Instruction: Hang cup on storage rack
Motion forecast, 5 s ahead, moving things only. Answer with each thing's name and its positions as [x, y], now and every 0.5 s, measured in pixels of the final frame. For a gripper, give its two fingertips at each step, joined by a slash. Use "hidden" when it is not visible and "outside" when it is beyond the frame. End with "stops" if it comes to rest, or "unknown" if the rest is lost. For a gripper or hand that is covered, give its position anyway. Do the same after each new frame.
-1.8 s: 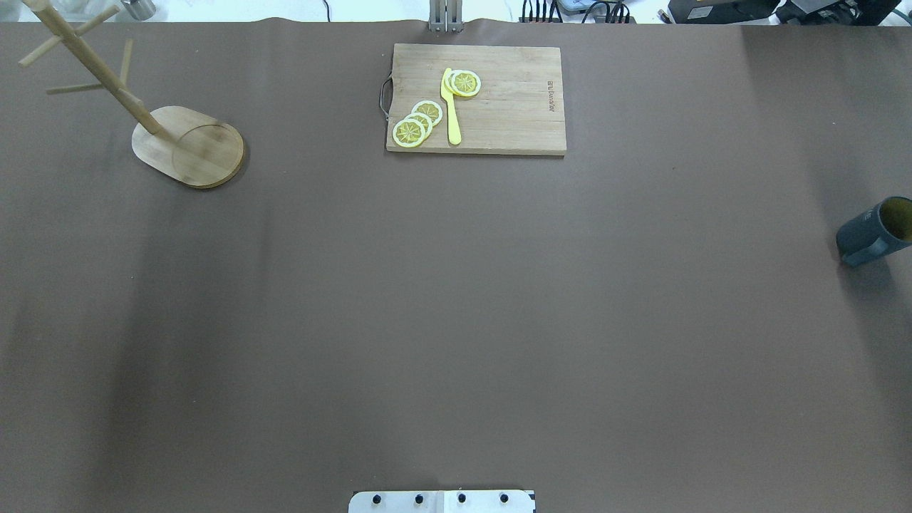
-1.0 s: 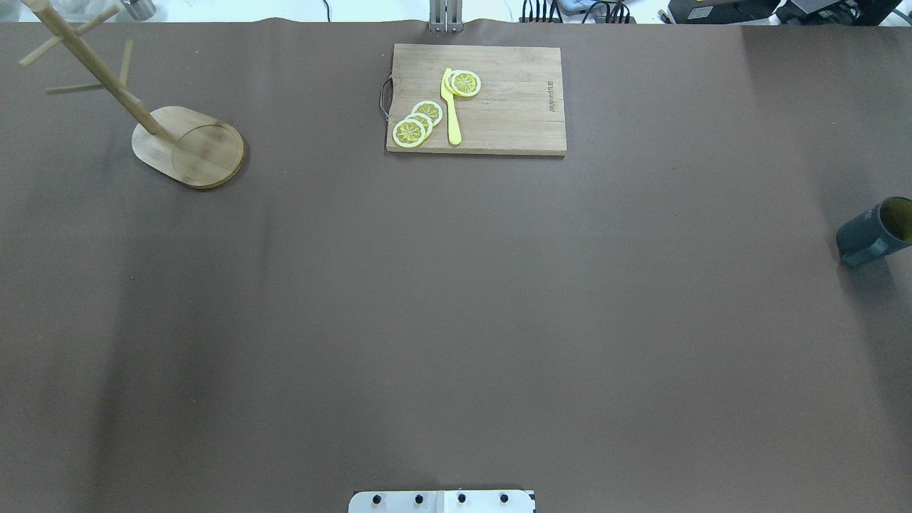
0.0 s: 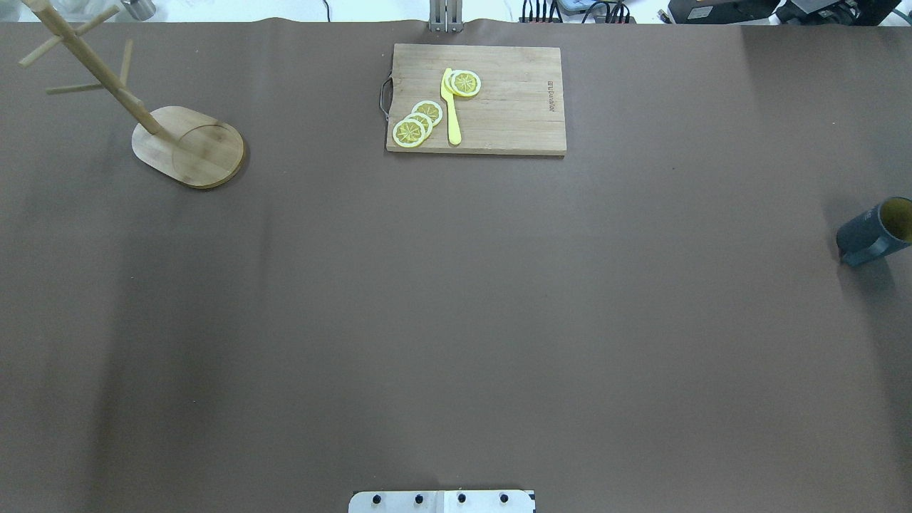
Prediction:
blue mug: [878, 231] [878, 231] [878, 231] [878, 231] [878, 231] [876, 230] [800, 212] [723, 194] [565, 211] [508, 242] [445, 284]
robot's left gripper: outside outside outside outside outside outside outside outside outside outside [79, 173]/[113, 184]
robot's right gripper: outside outside outside outside [907, 215]/outside outside [889, 198]/[891, 197] [758, 178]/[760, 177] [599, 196]/[600, 196] [510, 249]/[513, 248] [459, 281]/[462, 280]

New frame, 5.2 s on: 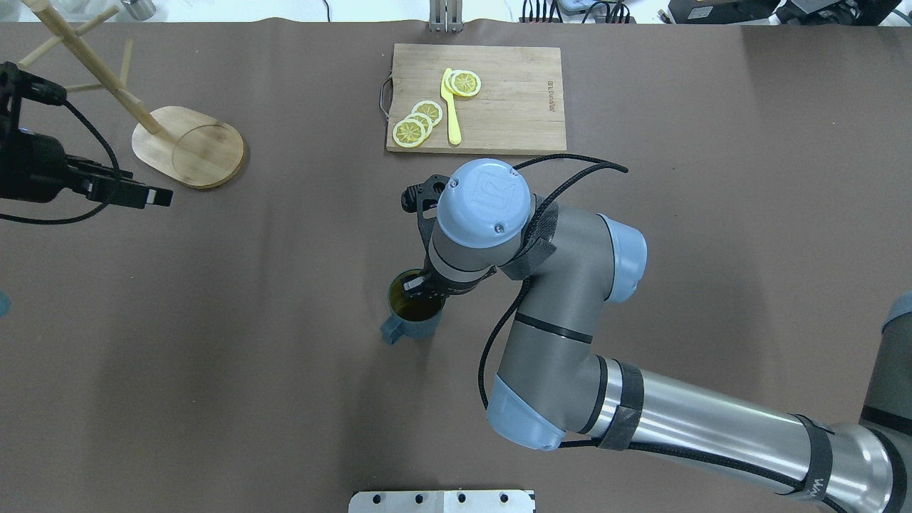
robot's left gripper: [134, 181]/[171, 200] [215, 224]/[254, 247] [288, 283]/[331, 304] [334, 331]/[379, 354] [351, 343]/[399, 367] [362, 344]/[412, 366] [357, 343]/[407, 363] [372, 340]/[417, 361] [382, 339]/[413, 354] [384, 339]/[408, 350] [390, 338]/[407, 346]
robot's right gripper: [449, 286]/[452, 286] [432, 289]/[460, 281] [503, 222]/[545, 216] [682, 170]/[721, 163] [737, 160]/[777, 152] [779, 145]/[831, 135] [847, 153]/[898, 137] [853, 154]/[905, 139] stops

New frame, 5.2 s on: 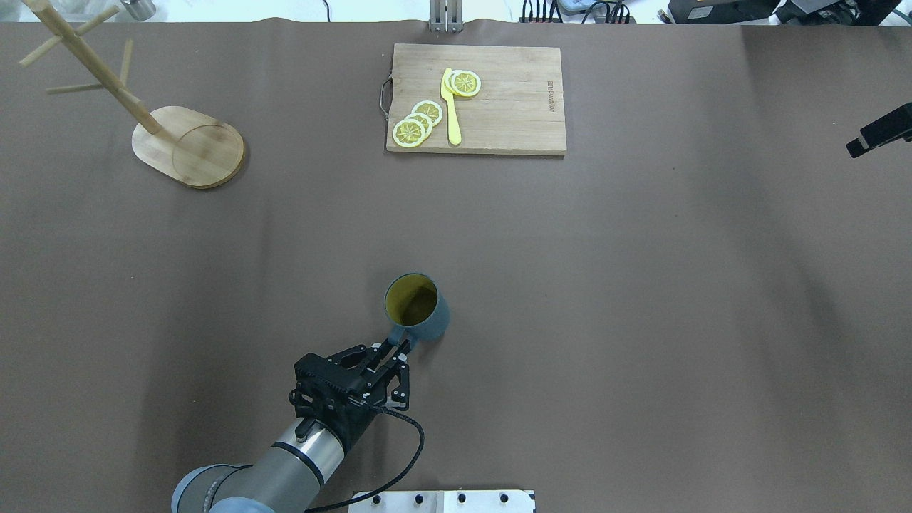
blue mug: [416, 309] [428, 295] [377, 222] [318, 141] [256, 73] [199, 32] [171, 17] [152, 14] [137, 19] [127, 29] [123, 33]
robot's left gripper: [396, 338]/[407, 344] [404, 330]/[415, 336] [394, 276]/[404, 278] [334, 179]/[339, 173] [246, 104]/[245, 92] [191, 56]/[183, 42] [168, 34]/[157, 19] [147, 27]/[135, 13] [135, 28]/[123, 14] [122, 46]/[111, 33] [117, 52]/[105, 39]
robot's right gripper: [860, 150]/[911, 135] [866, 150]/outside [880, 154]/outside [883, 157]/outside [883, 157]/outside [884, 157]/outside [886, 158]/outside [887, 153]/outside stops

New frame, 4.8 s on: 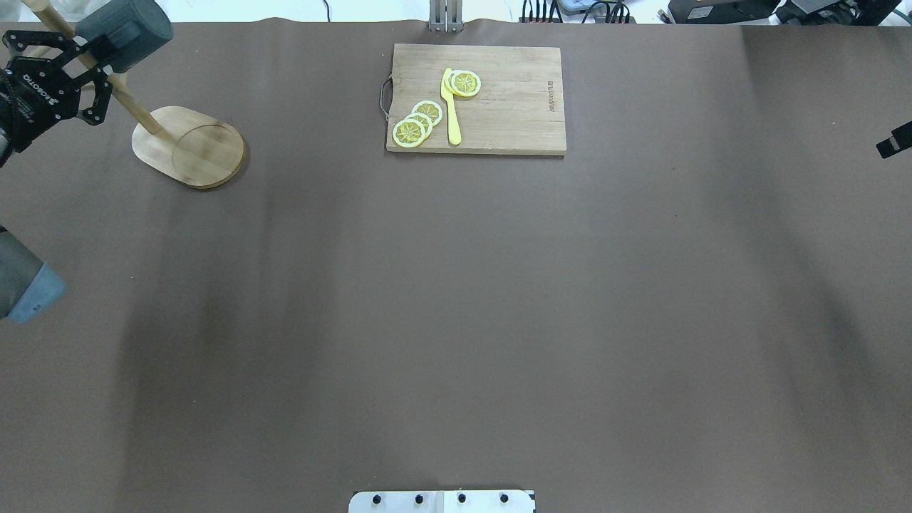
robot's left gripper: [120, 50]/[108, 37] [114, 58]/[101, 43] [127, 85]/[79, 31] [92, 136]/[49, 79] [46, 176]/[30, 136] outside outside outside outside outside outside
robot's right gripper: [891, 150]/outside [890, 150]/outside [890, 149]/outside [890, 148]/outside [896, 146]/outside [904, 141]/outside outside outside outside outside outside

